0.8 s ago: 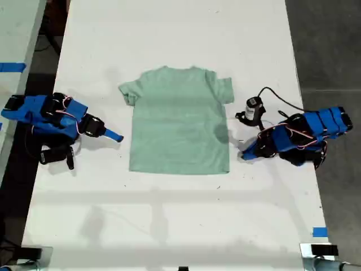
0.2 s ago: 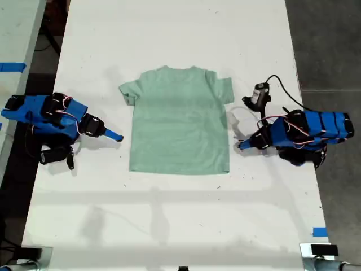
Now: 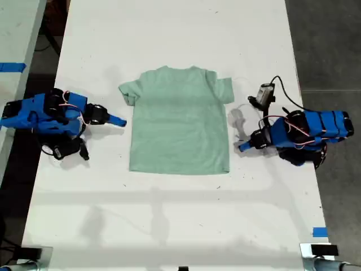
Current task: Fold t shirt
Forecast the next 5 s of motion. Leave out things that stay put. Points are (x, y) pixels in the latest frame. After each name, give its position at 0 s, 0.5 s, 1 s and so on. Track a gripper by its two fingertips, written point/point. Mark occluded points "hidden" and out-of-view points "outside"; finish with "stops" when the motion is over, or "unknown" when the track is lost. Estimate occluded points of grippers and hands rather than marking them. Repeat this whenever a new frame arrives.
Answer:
robot's left gripper: (125, 124)/(125, 124) (108, 83)/(108, 83) (101, 78)/(101, 78) (118, 95)/(118, 95) (124, 110)/(124, 110) (124, 112)/(124, 112) (124, 112)/(124, 112) (124, 112)/(124, 112) (124, 108)/(124, 108) stops
robot's right gripper: (239, 149)/(240, 149) (239, 110)/(247, 111) (240, 71)/(254, 77) (233, 79)/(244, 83) (229, 76)/(230, 77) (190, 84)/(191, 84) (196, 73)/(206, 74) (233, 138)/(233, 137) (238, 141)/(239, 141) stops

